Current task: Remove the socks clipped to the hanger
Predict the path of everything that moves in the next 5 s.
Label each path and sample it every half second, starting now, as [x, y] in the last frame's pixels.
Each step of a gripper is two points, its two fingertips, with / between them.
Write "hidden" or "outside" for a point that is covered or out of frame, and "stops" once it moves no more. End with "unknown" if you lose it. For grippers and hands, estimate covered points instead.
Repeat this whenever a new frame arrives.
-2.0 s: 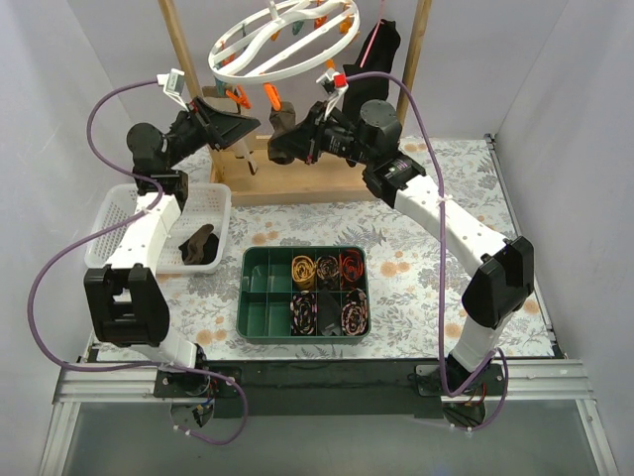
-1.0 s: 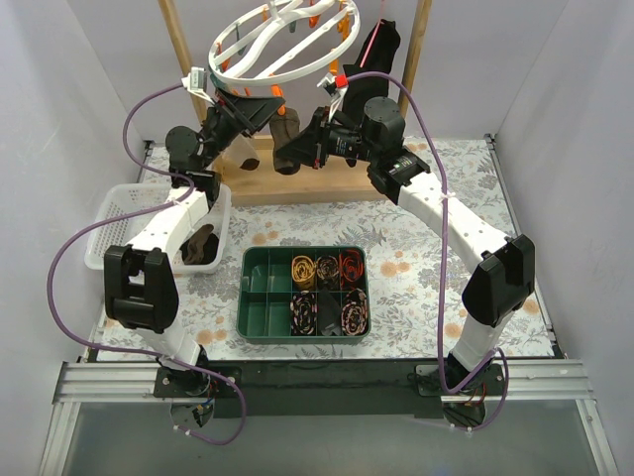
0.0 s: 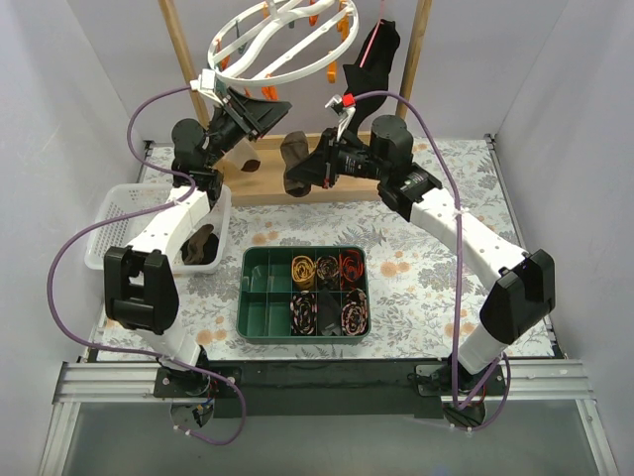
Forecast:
dark brown sock: [296, 164] [299, 187] [305, 214] [306, 219] [286, 190] [231, 176] [214, 215] [204, 235] stops
beige and brown striped sock: [233, 134] [229, 128] [231, 130] [231, 129] [231, 129] [231, 129] [231, 129] [231, 129] [232, 129] [233, 128] [248, 130]
robot's left gripper: [287, 109]/[291, 102] [288, 161]/[289, 157] [292, 191]/[291, 190] [293, 204]/[292, 203] [293, 191]/[293, 191] [210, 170]/[211, 169] [181, 213]/[183, 211] [191, 190]/[208, 174] [214, 136]/[233, 134] [227, 120]/[230, 120] [257, 125]/[258, 125]
robot's right gripper: [287, 172]/[287, 172] [290, 197]/[290, 197] [299, 226]/[299, 226] [300, 231]/[300, 231] [299, 228]/[299, 224] [308, 225]/[315, 220] [312, 226]/[319, 221] [312, 228]/[319, 222] [309, 228]/[315, 223] [308, 229]/[313, 222] [306, 222]/[313, 216]

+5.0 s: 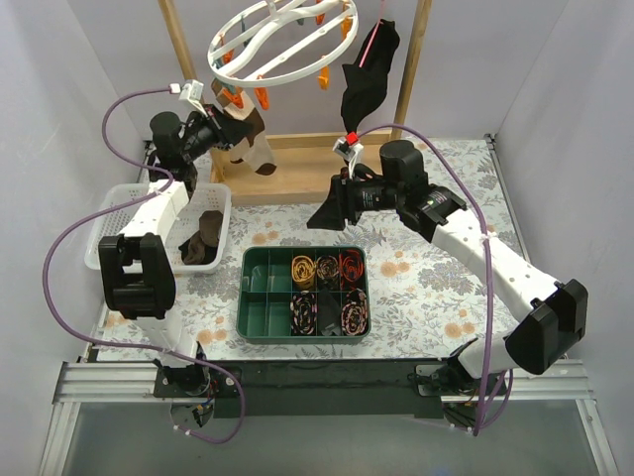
beige and brown striped sock: [247, 129] [273, 149] [283, 162] [283, 162] [286, 167] [283, 168] [284, 167] [284, 169] [285, 170] [301, 207] [310, 228]
beige and brown striped sock: [235, 127] [237, 144] [254, 150] [255, 152] [255, 156] [257, 155] [253, 155] [258, 151] [258, 154] [260, 148] [253, 152]
robot's left gripper: [254, 124]/[255, 124] [275, 132]/[276, 132] [283, 148]/[284, 148] [285, 151]/[285, 151] [285, 151]/[285, 151] [282, 145]/[286, 143] [269, 116]/[278, 109] [271, 110]/[277, 104] [272, 100]/[275, 96] [275, 100]/[278, 96] [278, 131]/[289, 122]
robot's right gripper: [307, 223]/[313, 217] [301, 202]/[309, 196] [290, 178]/[299, 170] [291, 174]/[301, 163] [287, 173]/[287, 170] [286, 175]/[286, 175] [286, 175]/[286, 175] [286, 175]/[286, 175] [287, 179]/[287, 179] [295, 193]/[295, 193] [306, 213]/[306, 213]

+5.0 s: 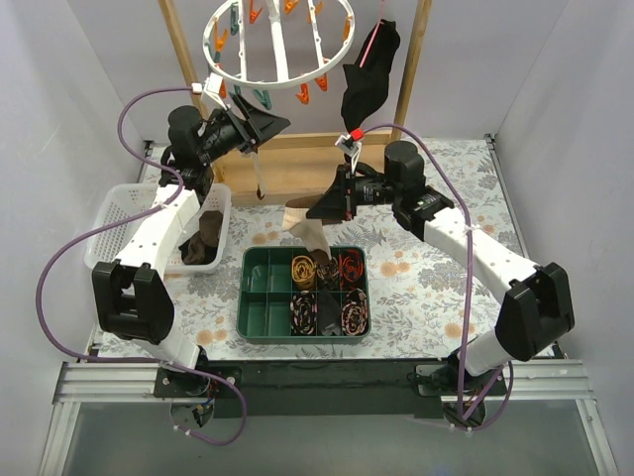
beige and brown striped sock: [309, 227] [317, 236] [322, 239] [323, 239] [280, 184] [204, 193] [199, 213] stops
beige and brown striped sock: [254, 153] [239, 141] [246, 144] [246, 144] [246, 146] [248, 146] [247, 146] [248, 146] [248, 146] [254, 142] [267, 146]
robot's left gripper: [278, 129]/[288, 120] [290, 173]/[292, 180] [314, 214]/[309, 228] [311, 225]/[311, 226] [264, 170]/[265, 170] [192, 177]/[194, 175] [178, 191]/[198, 169] [225, 148]/[244, 147] [249, 147]/[269, 154] [258, 142]/[260, 142] [269, 144]/[270, 145]
robot's right gripper: [306, 213]/[306, 213] [314, 224]/[314, 224] [318, 225]/[318, 225] [320, 226]/[320, 226] [323, 226]/[326, 222] [327, 228]/[331, 224] [327, 229]/[331, 225] [325, 229]/[330, 225] [323, 229]/[327, 225] [322, 225]/[326, 221] [311, 211]/[315, 207]

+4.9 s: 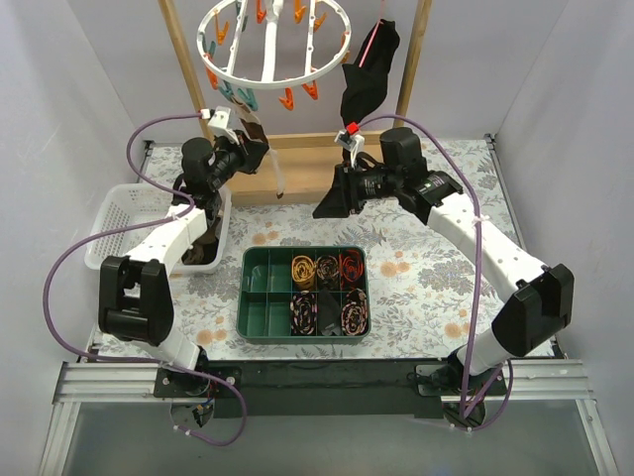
beige and brown striped sock: [266, 145] [273, 155] [271, 155] [271, 157] [277, 161] [279, 162] [280, 162] [281, 163] [281, 164] [300, 188] [326, 221]
robot's left gripper: [267, 145]/[269, 145] [273, 145]/[274, 145] [274, 147]/[275, 147] [269, 154]/[276, 155] [226, 120]/[237, 117] [240, 104]/[253, 100] [243, 95]/[255, 92] [237, 99]/[252, 96] [241, 96]/[256, 91] [248, 92]/[256, 90] [262, 134]/[283, 133]
robot's right gripper: [312, 213]/[317, 210] [282, 189]/[296, 177] [271, 156]/[287, 146] [274, 158]/[274, 158] [280, 165]/[280, 165] [282, 168]/[282, 168] [284, 166]/[284, 166] [285, 169]/[285, 169] [284, 169]/[284, 169] [292, 187]/[292, 187] [319, 212]/[319, 212]

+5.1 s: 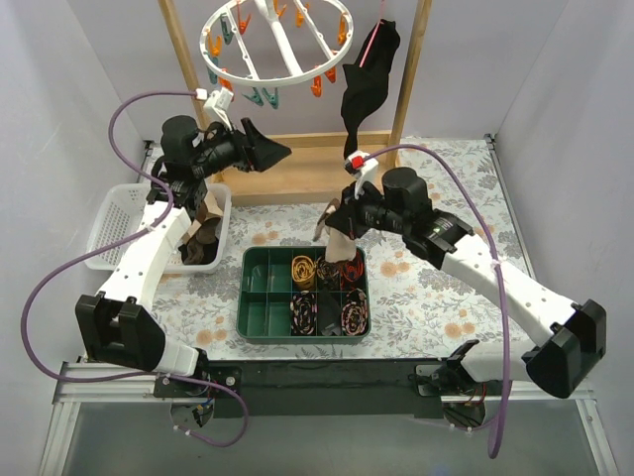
beige and brown striped sock: [336, 232] [346, 260] [344, 261] [339, 252] [324, 225] [245, 192] [192, 220] [186, 231] [183, 234] stops
robot's left gripper: [274, 147]/[291, 149] [318, 207]/[310, 220] [341, 236]/[333, 259] [349, 247]/[344, 268] [345, 243]/[345, 245] [255, 197]/[256, 196] [186, 216]/[189, 213] [182, 227]/[203, 205] [264, 196]/[290, 188] [275, 252]/[285, 261] [278, 287]/[276, 300]
robot's right gripper: [326, 220]/[326, 220] [336, 247]/[336, 247] [333, 253]/[333, 253] [328, 234]/[328, 234] [329, 230]/[335, 222] [350, 226]/[368, 217] [350, 233]/[369, 223] [349, 245]/[367, 237] [351, 258]/[370, 255] [366, 289]/[385, 291] [376, 283]/[389, 286]

